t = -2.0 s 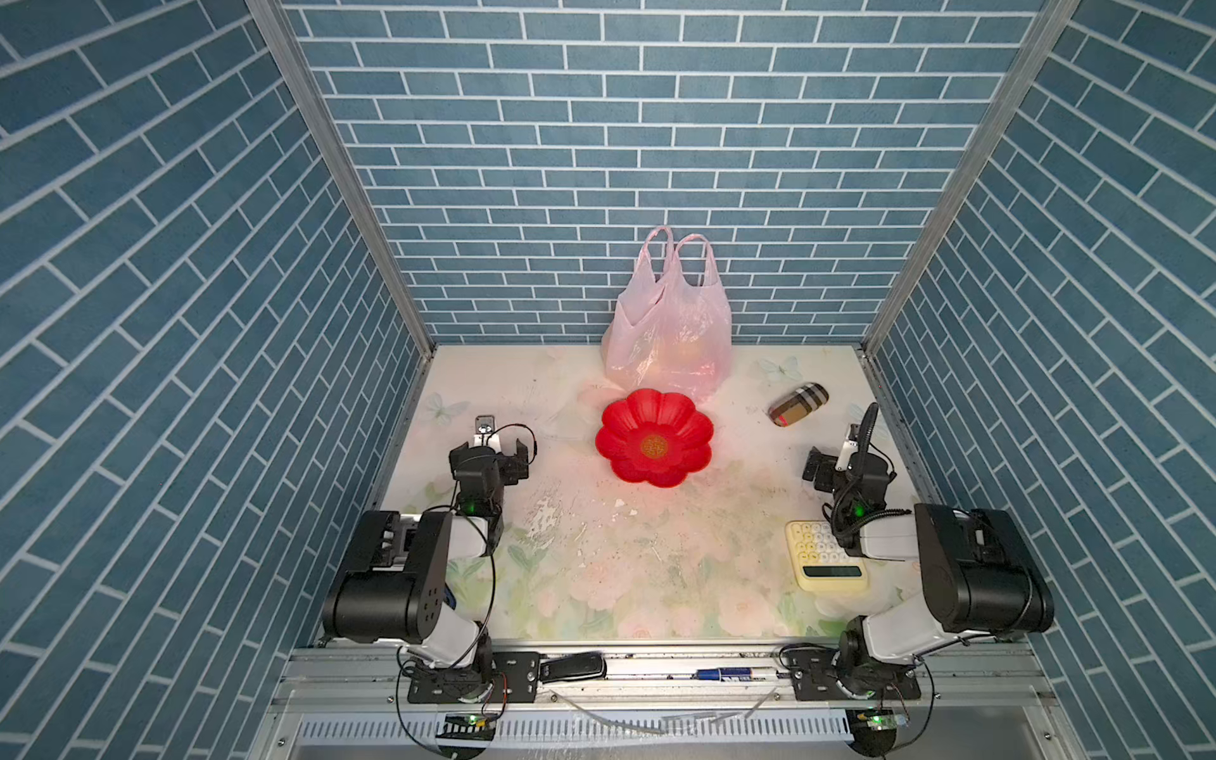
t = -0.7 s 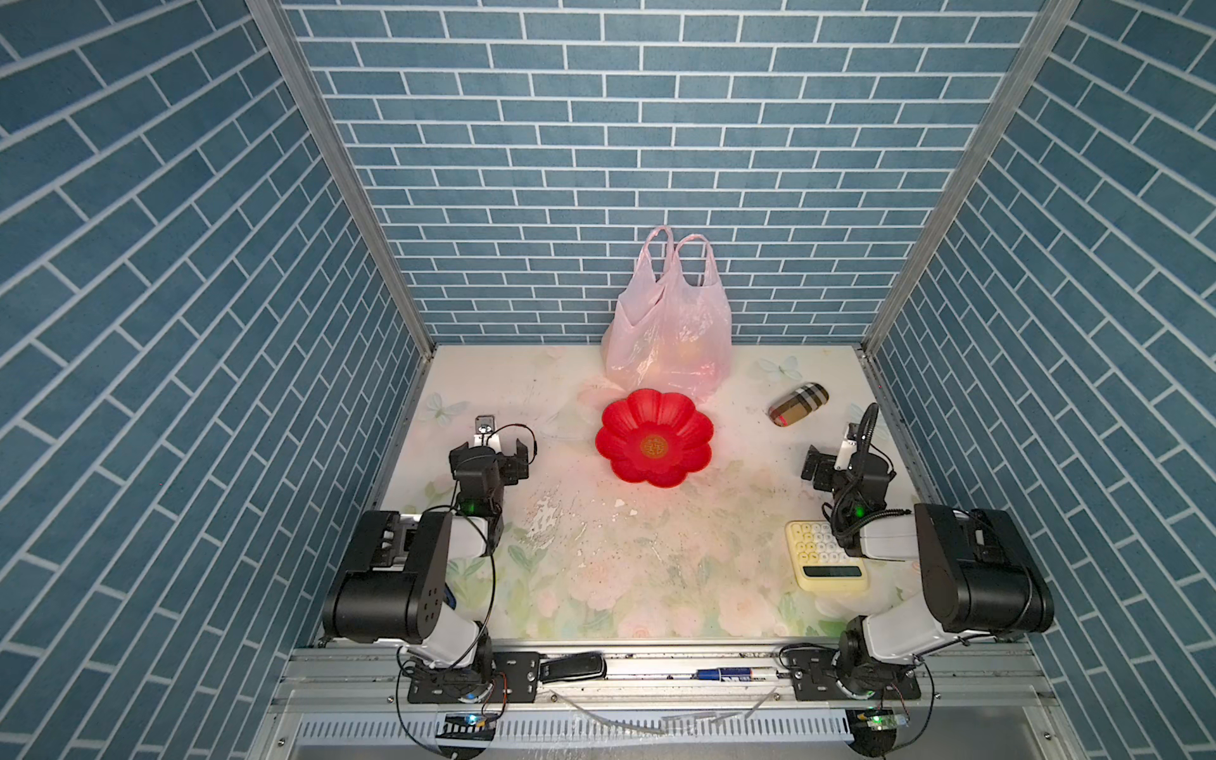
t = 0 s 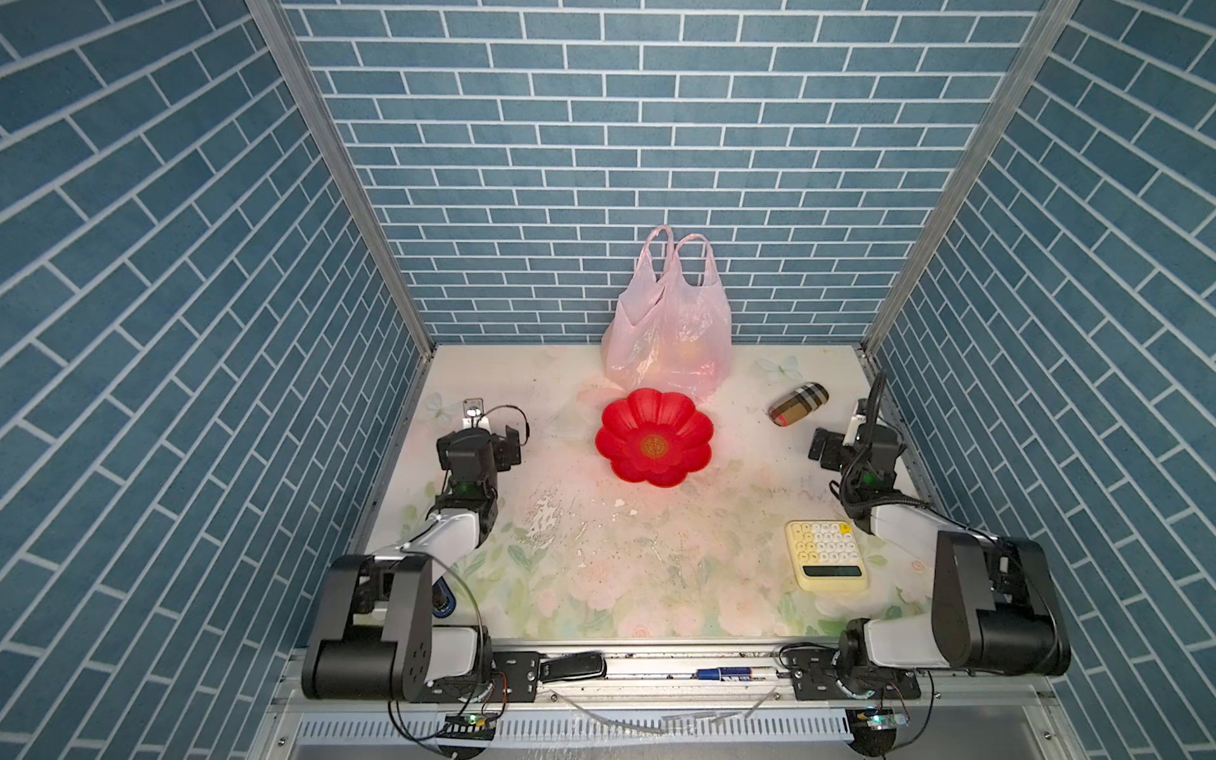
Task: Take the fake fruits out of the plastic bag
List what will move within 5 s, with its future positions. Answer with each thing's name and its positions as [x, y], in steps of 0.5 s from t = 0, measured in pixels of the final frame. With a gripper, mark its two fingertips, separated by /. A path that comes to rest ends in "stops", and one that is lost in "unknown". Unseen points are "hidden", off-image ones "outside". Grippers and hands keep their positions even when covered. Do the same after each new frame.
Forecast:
red flower-shaped bowl: [654, 437] [654, 437] [654, 437] [654, 437] [650, 435] [663, 459] [686, 499] [697, 520] stops
left gripper: [502, 435]/[519, 435] [496, 355]/[507, 386] [524, 360]/[531, 392] [533, 367]/[537, 399] [536, 369]/[539, 401] [538, 370]/[540, 401] [538, 370]/[541, 402] [538, 371]/[542, 403] [560, 355]/[563, 386] [601, 324]/[602, 350] [625, 311]/[625, 334]
right gripper: [809, 454]/[817, 431] [808, 437]/[819, 410] [732, 439]/[740, 412] [700, 442]/[707, 420] [695, 446]/[699, 436] [709, 472]/[712, 462] [732, 517]/[736, 507] [746, 542]/[750, 531] [755, 531]/[761, 509] [764, 501]/[771, 475] [760, 481]/[768, 457]

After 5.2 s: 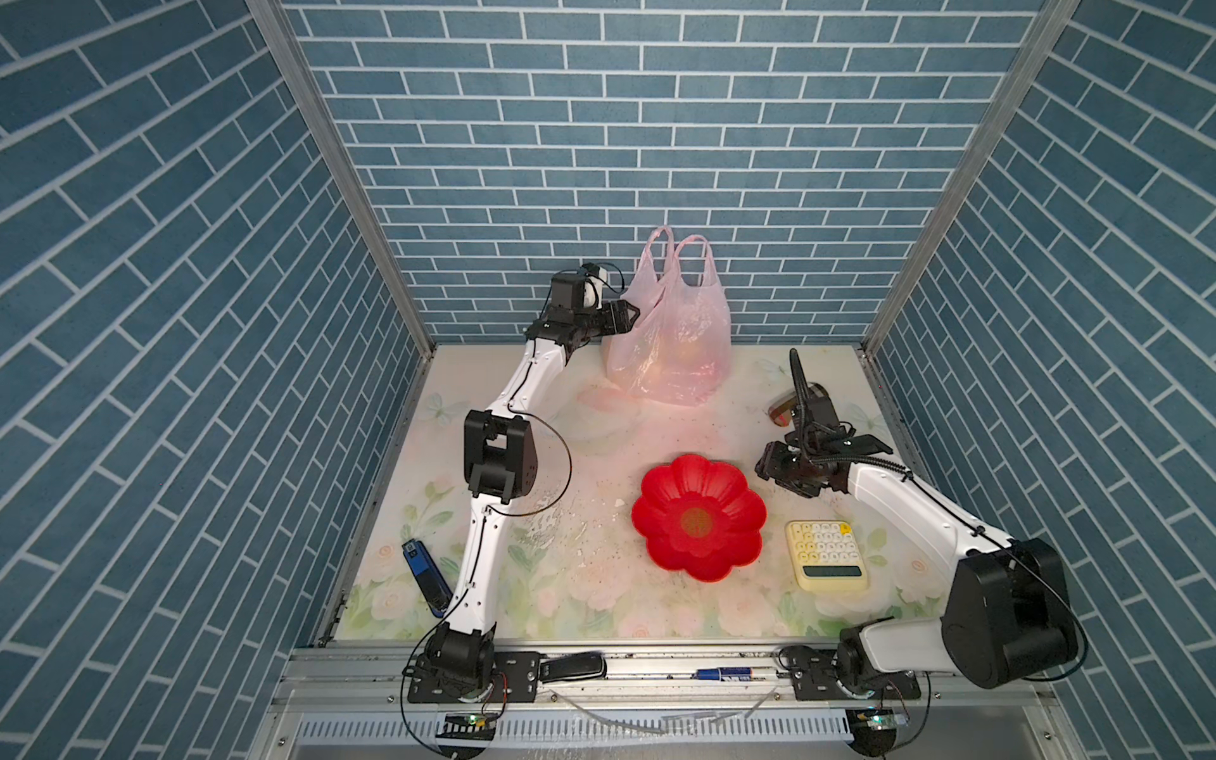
pink plastic bag: [667, 332] [667, 334] [640, 343] [567, 404] [521, 458] [517, 462] [517, 465] [517, 465] [517, 467] [517, 479] [520, 486]
left gripper: [635, 306]/[635, 327] [627, 321]/[627, 329] [581, 353]/[582, 361] [515, 440]/[519, 446] [492, 500]/[498, 505] [486, 505]/[492, 511] [469, 507]/[475, 513] [467, 505]/[473, 511] [473, 517]/[479, 522] [475, 517]/[481, 522] [495, 472]/[500, 494]
right gripper: [758, 473]/[768, 450] [754, 467]/[764, 445] [747, 444]/[758, 421] [711, 439]/[721, 415] [633, 446]/[633, 416] [562, 475]/[551, 445] [528, 462]/[507, 435] [519, 450]/[496, 427] [521, 448]/[498, 431] [500, 456]/[492, 448] [532, 467]/[524, 457]

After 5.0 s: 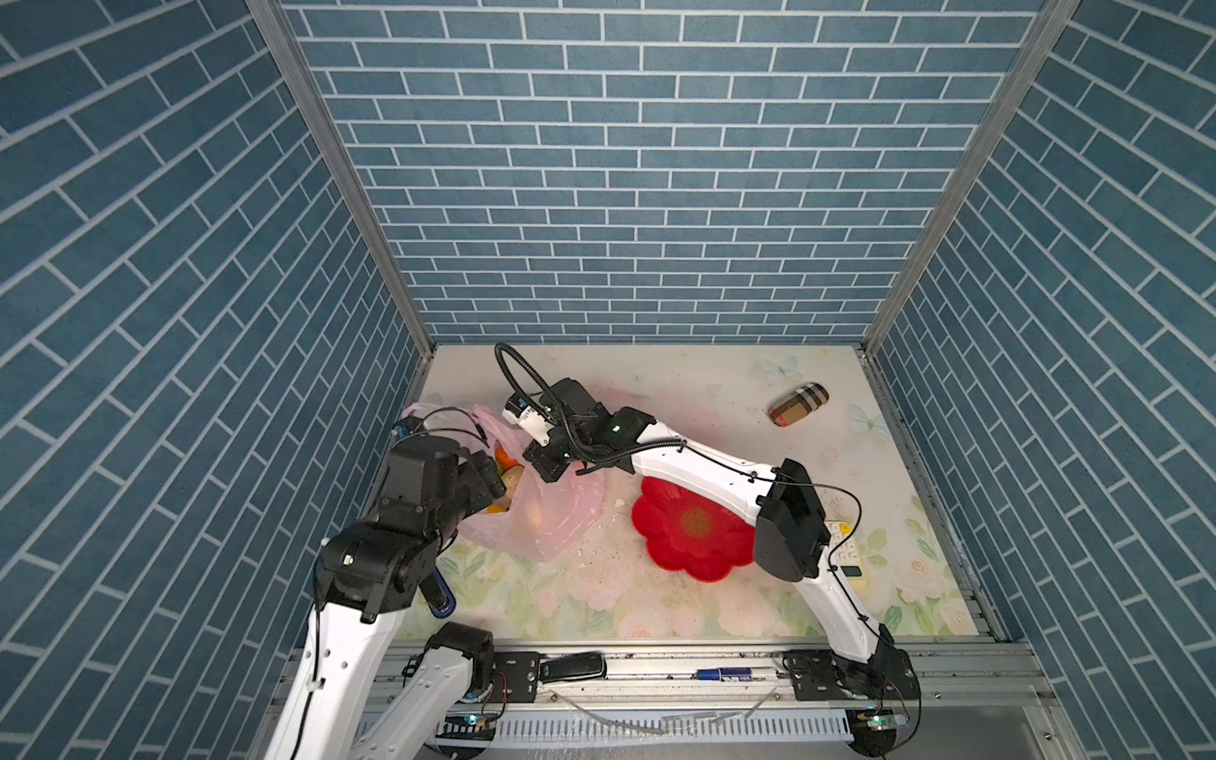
pink plastic bag: [521, 486] [523, 489] [523, 489] [523, 485] [521, 482] [521, 479] [523, 474] [532, 458] [541, 445] [540, 473] [540, 489]
green fake fruit: hidden hidden [489, 475] [487, 480] [486, 478] hidden hidden hidden hidden [509, 456] [507, 462]
orange fake fruit: [504, 460] [509, 462] [512, 464] [517, 462] [517, 458] [518, 456] [518, 454] [515, 448] hidden [536, 445] [534, 452]
round beige fake fruit: [511, 481] [512, 482] [513, 483] [513, 481] [513, 478] hidden hidden hidden hidden [536, 464] [533, 472]
yellow fake lemon: hidden hidden [534, 466] [535, 461] [537, 458] [539, 457] [540, 456] hidden hidden [557, 454] [556, 462]
left gripper: [496, 469]/[502, 492] [498, 443]/[500, 471] [505, 419]/[505, 453] [517, 431]/[517, 464] [513, 431]/[513, 463] [511, 436]/[510, 467] [508, 438]/[507, 463] [500, 415]/[502, 425] [501, 394]/[503, 404] [500, 412]/[502, 422] [498, 439]/[500, 448]
right gripper: [534, 467]/[526, 458] [551, 467]/[545, 457] [564, 465]/[559, 454] [573, 458]/[568, 446] [578, 455]/[573, 443] [586, 452]/[580, 441] [596, 446]/[591, 435] [607, 424]/[603, 413] [608, 409]/[604, 398] [606, 462]/[601, 451] [606, 500]/[600, 489]

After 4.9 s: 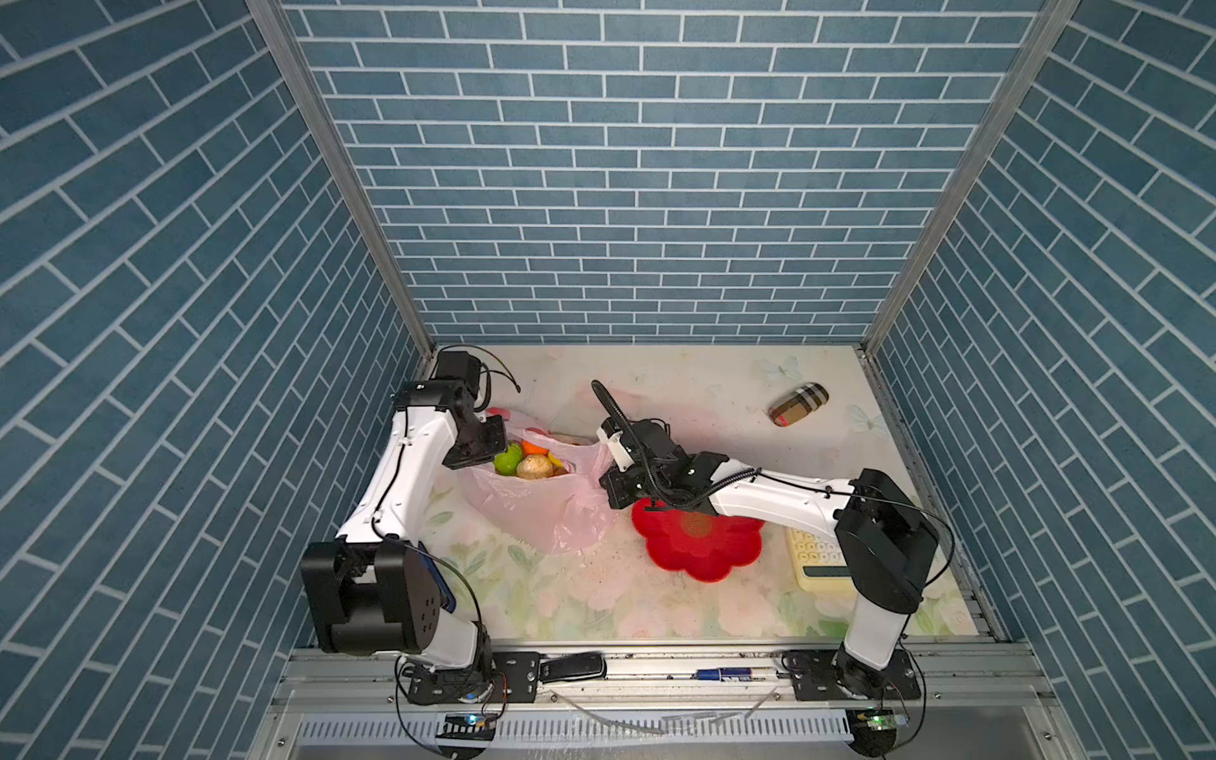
pink plastic bag: [541, 486] [536, 496] [536, 500] [542, 479] [546, 456] [548, 454] [554, 481] stops
left gripper: [498, 437]/[500, 446] [500, 443]/[502, 452] [504, 440]/[506, 449] [511, 422]/[513, 432] [507, 414]/[509, 424] [509, 427]/[511, 436] [517, 451]/[518, 461] [524, 468]/[524, 477] stops
right gripper: [608, 492]/[602, 481] [601, 521]/[595, 512] [603, 528]/[597, 518] [609, 461]/[605, 452] [614, 413]/[610, 403] [611, 406]/[606, 397] [614, 470]/[608, 460] [616, 485]/[609, 475] [616, 479]/[606, 464] [564, 477]/[551, 452] [586, 526]/[576, 505]

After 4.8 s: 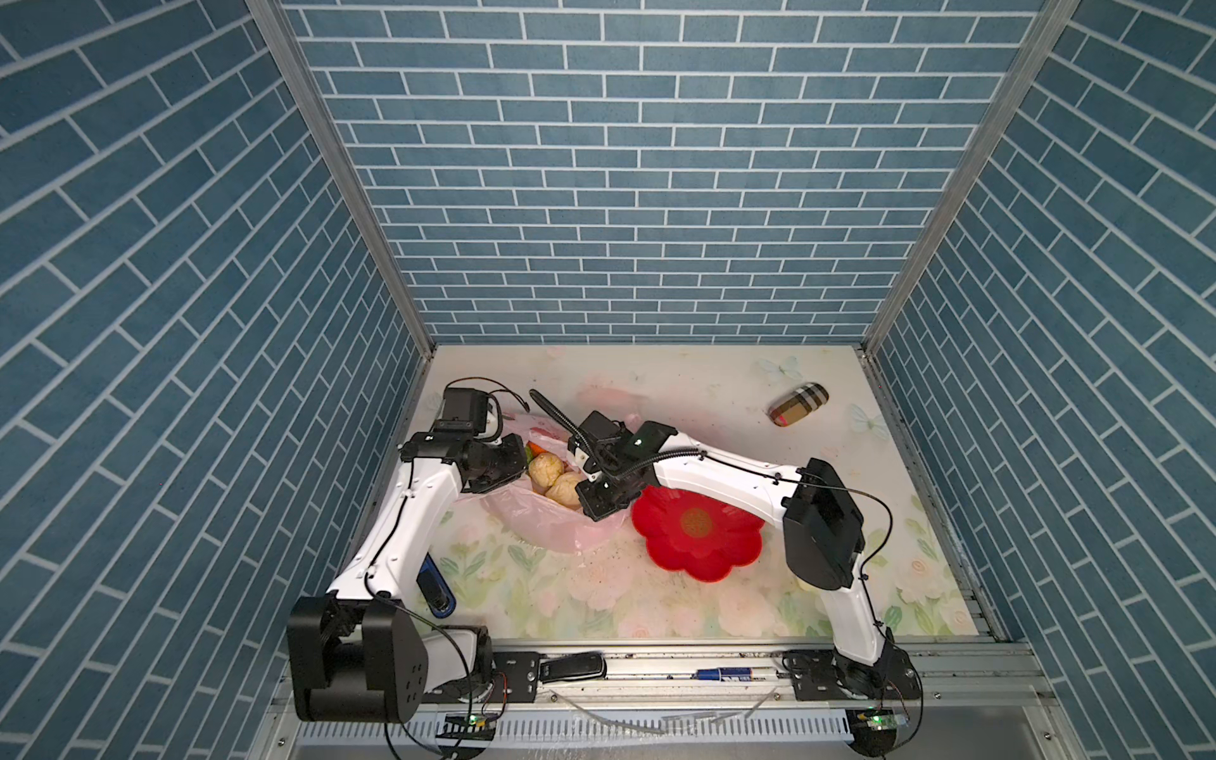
left gripper: [521, 462]/[521, 471] [519, 465]/[519, 475] [519, 488]/[519, 498] [520, 509]/[520, 519] [525, 513]/[527, 522] [526, 494]/[528, 503] [524, 502]/[526, 511] [523, 502]/[524, 511] [517, 445]/[526, 475] [540, 451]/[541, 482] [543, 456]/[543, 484]
right gripper: [589, 515]/[578, 492] [582, 542]/[574, 524] [577, 503]/[571, 488] [575, 456]/[570, 443] [580, 416]/[576, 407] [581, 484]/[576, 475] [595, 543]/[587, 530] [589, 530]/[576, 507] [591, 505]/[578, 481] [581, 497]/[569, 472] [574, 490]/[562, 467]

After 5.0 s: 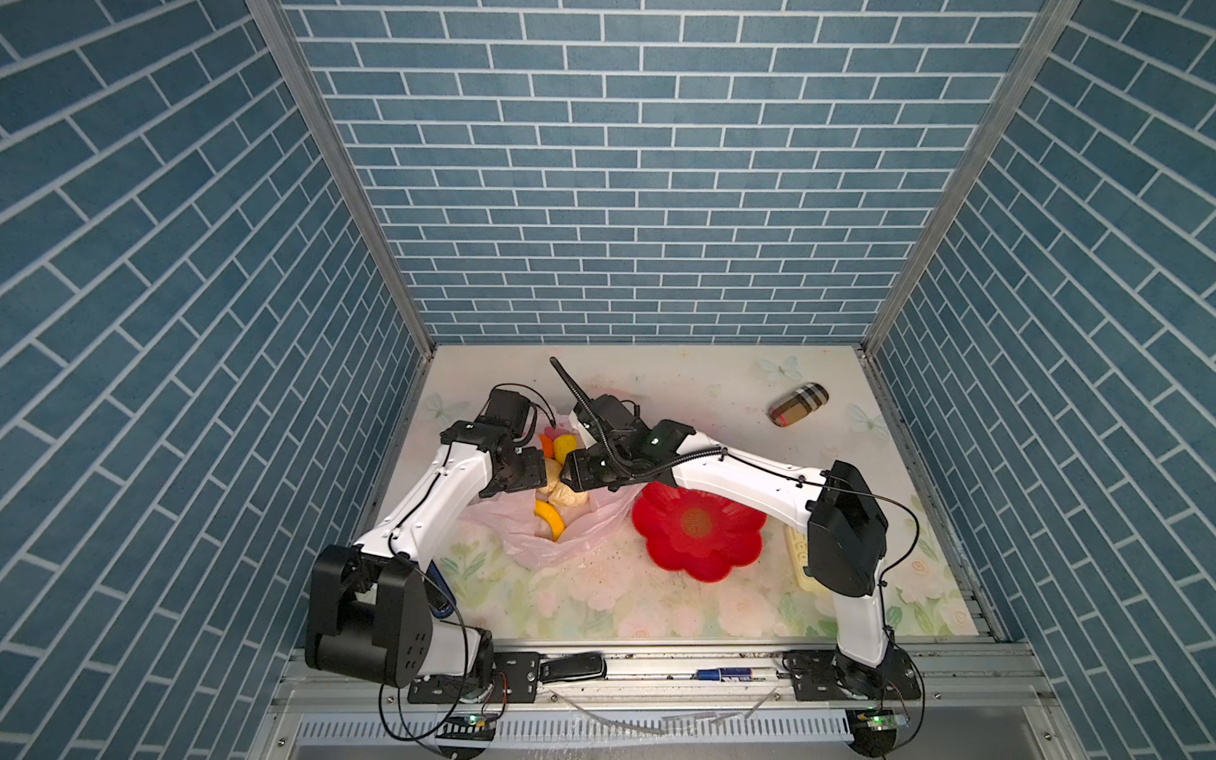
beige fake pear: [568, 492] [568, 492] [568, 492] [568, 492] [568, 492] [566, 491] [563, 489] [563, 488] [571, 484] [593, 484] [616, 484]
left gripper: [543, 456]/[543, 484] [530, 486]/[534, 505] [529, 493]/[531, 507] [529, 497]/[531, 508] [531, 499]/[533, 510] [532, 503]/[534, 515] [532, 505]/[534, 517] [532, 504]/[534, 516] [532, 497]/[534, 508] [525, 482]/[527, 494] [518, 468]/[520, 479]
right gripper: [574, 490]/[562, 467] [562, 505]/[559, 483] [562, 501]/[557, 480] [565, 500]/[558, 479] [565, 501]/[554, 481] [562, 500]/[545, 483] [563, 498]/[543, 482] [567, 495]/[548, 478] [577, 490]/[558, 476] [600, 490]/[582, 474] [623, 490]/[606, 472]

